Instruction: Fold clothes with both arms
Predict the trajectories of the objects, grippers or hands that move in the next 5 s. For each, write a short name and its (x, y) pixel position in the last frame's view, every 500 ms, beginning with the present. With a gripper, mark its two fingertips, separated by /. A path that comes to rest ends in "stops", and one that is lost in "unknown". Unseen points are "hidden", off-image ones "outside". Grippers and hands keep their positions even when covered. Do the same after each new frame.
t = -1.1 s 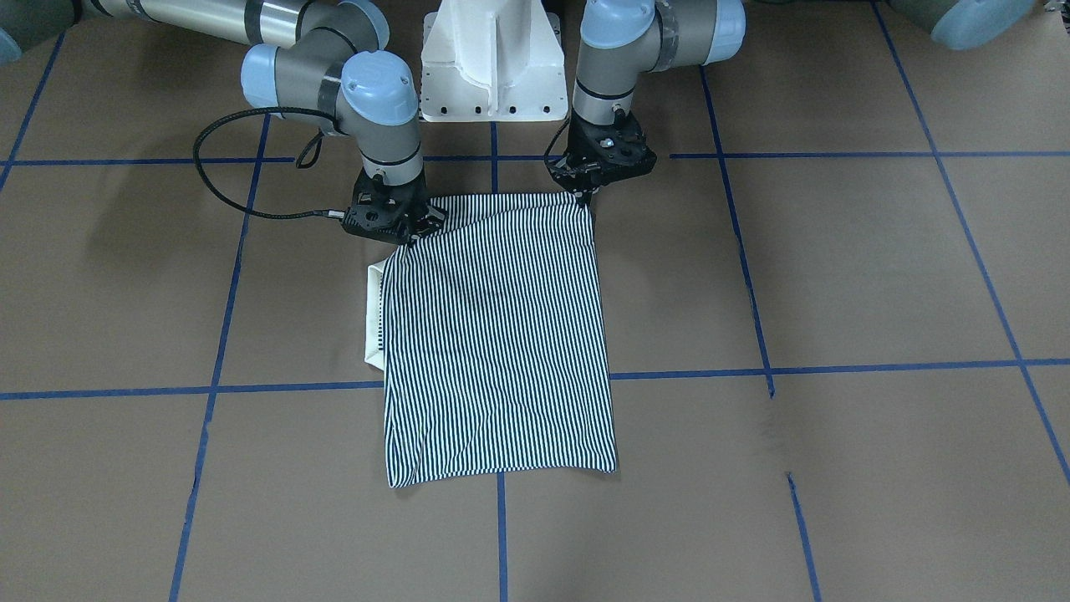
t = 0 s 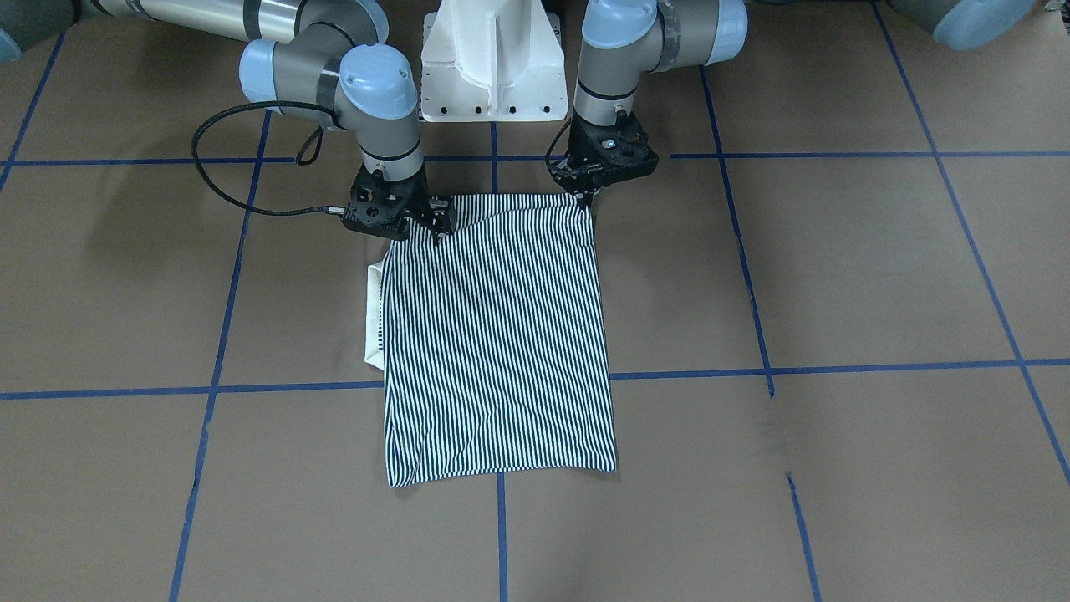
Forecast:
striped garment: (493, 339) (493, 339) (493, 339) (493, 338) (493, 336) (484, 308) (480, 307) (480, 326) (480, 347) (474, 373) (465, 396)
robot's left gripper: (583, 210)/(582, 210) (583, 210)/(582, 211) (583, 211)/(582, 211) (584, 212)/(583, 212) (577, 197)/(576, 197) (570, 167)/(570, 167) (565, 159)/(564, 159) (574, 205)/(573, 205) (572, 251)/(571, 251) (585, 362)/(584, 362) (653, 431)/(627, 442)
robot's right gripper: (435, 243)/(383, 231) (432, 245)/(385, 234) (416, 244)/(406, 241) (417, 241)/(415, 241) (417, 232)/(415, 232) (413, 194)/(411, 194) (408, 208)/(406, 207) (411, 259)/(409, 259) (416, 297)/(413, 297) (402, 378)/(400, 377) (369, 453)/(338, 442)

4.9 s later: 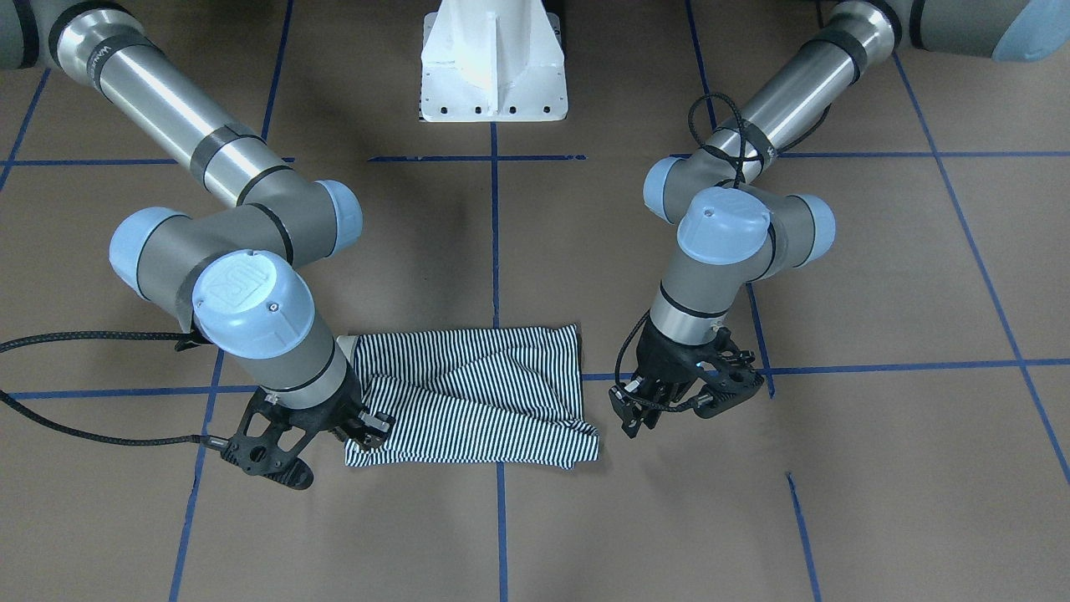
robot's left gripper: (641, 430)/(628, 436) (661, 412)/(611, 430) (739, 353)/(686, 359) (962, 308)/(895, 306) outside outside outside outside outside stops
robot's right gripper: (368, 441)/(352, 435) (379, 460)/(318, 441) (303, 447)/(236, 433) (54, 382)/outside outside outside outside outside outside outside outside

